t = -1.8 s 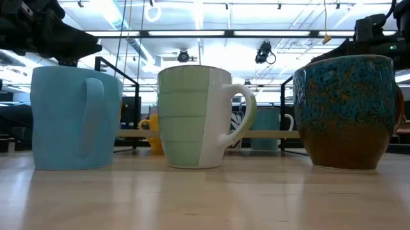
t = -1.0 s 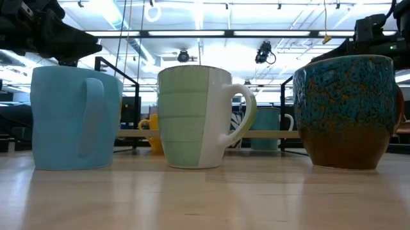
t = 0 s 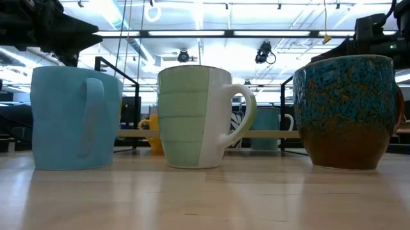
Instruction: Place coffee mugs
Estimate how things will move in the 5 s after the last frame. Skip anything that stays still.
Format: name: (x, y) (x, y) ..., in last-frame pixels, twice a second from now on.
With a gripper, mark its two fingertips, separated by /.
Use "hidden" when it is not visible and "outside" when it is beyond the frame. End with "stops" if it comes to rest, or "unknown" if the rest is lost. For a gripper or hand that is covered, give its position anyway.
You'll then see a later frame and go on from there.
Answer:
robot's left gripper: (102, 38)/(98, 30) (102, 33)/(98, 24) (110, 26)/(107, 16) (135, 26)/(136, 18) (164, 56)/(166, 52) (180, 78)/(183, 75) (175, 99)/(178, 98) (168, 110)/(170, 110) (167, 117)/(168, 118) (166, 125)/(166, 126) (165, 125)/(165, 125)
robot's right gripper: (309, 61)/(310, 68) (312, 43)/(312, 52) (314, 35)/(311, 45) (316, 26)/(315, 35) (320, 15)/(317, 23) (325, 4)/(320, 13) (323, 14)/(318, 20) (325, 6)/(321, 11) (324, 12)/(319, 18) stops

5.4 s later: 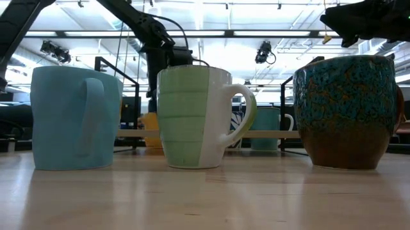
yellow mug: (159, 131) (166, 115) (170, 101) (159, 98) (158, 102) (164, 105) (168, 108) (165, 108) stops
robot's left gripper: (163, 122)/(163, 122) (171, 95)/(171, 95) (179, 86)/(179, 86) (171, 85)/(172, 85) (166, 94)/(166, 94) (164, 95)/(164, 95) (169, 91)/(168, 91) (161, 94)/(161, 94) (157, 103)/(156, 103) (157, 103)/(154, 103) (163, 97)/(153, 96)
robot's right gripper: (324, 13)/(319, 19) (324, 13)/(319, 19) (327, 8)/(321, 14) (328, 6)/(322, 13) (330, 1)/(324, 6) outside/(324, 5) outside/(325, 5) stops

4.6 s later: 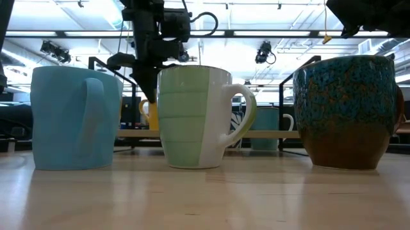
yellow mug: (163, 110) (163, 110) (163, 110) (163, 110) (163, 110) (166, 109) (162, 107) (159, 96) (155, 93) (150, 102) (149, 108)
robot's left gripper: (157, 103)/(153, 103) (164, 91)/(155, 90) (177, 79)/(182, 74) (182, 84)/(190, 79) (176, 99)/(185, 96) (180, 104)/(183, 103) (168, 100)/(168, 100) (163, 86)/(162, 86) (145, 83)/(145, 83) (144, 96)/(144, 96) (143, 100)/(143, 100)

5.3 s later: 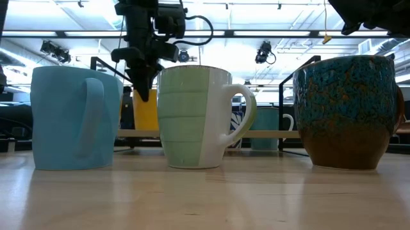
robot's left gripper: (147, 102)/(146, 102) (145, 102)/(142, 102) (160, 84)/(156, 84) (181, 76)/(181, 76) (193, 96)/(192, 96) (199, 105)/(199, 107) (202, 112)/(204, 114) (201, 117)/(202, 118) (197, 120)/(197, 120) (189, 112)/(189, 112) (183, 85)/(183, 85)

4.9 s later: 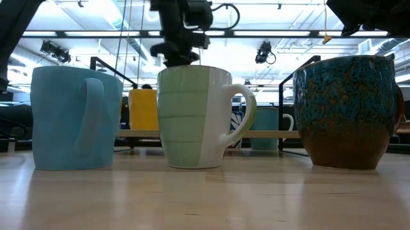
robot's left gripper: (184, 87)/(184, 87) (186, 80)/(186, 80) (188, 89)/(188, 89) (183, 90)/(183, 90) (183, 90)/(183, 89) (184, 91)/(183, 89) (183, 92)/(182, 90) (181, 94)/(180, 90) (179, 90)/(178, 87) (214, 74)/(215, 72) (233, 82)/(235, 82)

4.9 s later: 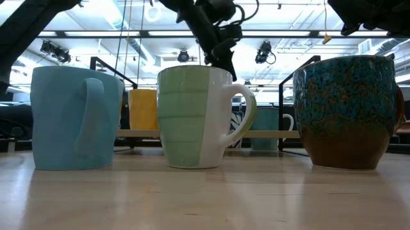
blue and white patterned mug: (226, 131) (226, 131) (226, 131) (226, 131) (225, 130) (224, 124) (224, 114) (224, 104) (231, 100) (226, 102) (223, 106)
robot's left gripper: (234, 81)/(236, 80) (221, 93)/(223, 93) (234, 87)/(237, 88) (231, 112)/(232, 113) (230, 117)/(231, 117) (227, 124)/(228, 124) (221, 112)/(221, 112) (225, 96)/(225, 96) (230, 91)/(230, 91) (225, 92)/(224, 92) (224, 95)/(223, 95)

